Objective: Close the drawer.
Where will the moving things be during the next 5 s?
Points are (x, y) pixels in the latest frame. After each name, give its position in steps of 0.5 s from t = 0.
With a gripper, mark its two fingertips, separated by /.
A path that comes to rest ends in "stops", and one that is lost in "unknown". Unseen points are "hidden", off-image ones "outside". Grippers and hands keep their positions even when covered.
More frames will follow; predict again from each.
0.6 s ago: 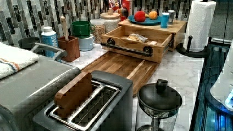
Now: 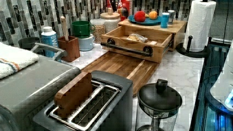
wooden drawer with black handle: (137, 43) (137, 43) (137, 43) (137, 43) (137, 43) (137, 43) (137, 43) (138, 42) (139, 41) (142, 39) (146, 36)
black robot gripper: (114, 11)/(116, 10) (112, 17)/(117, 14) (109, 22)/(119, 17) (110, 30)/(119, 26) (113, 41)/(117, 38) (117, 51)/(118, 49) (123, 58)/(124, 57) (126, 59)/(127, 58) (127, 57)/(128, 55) (131, 53)/(132, 52) (135, 48)/(136, 47)

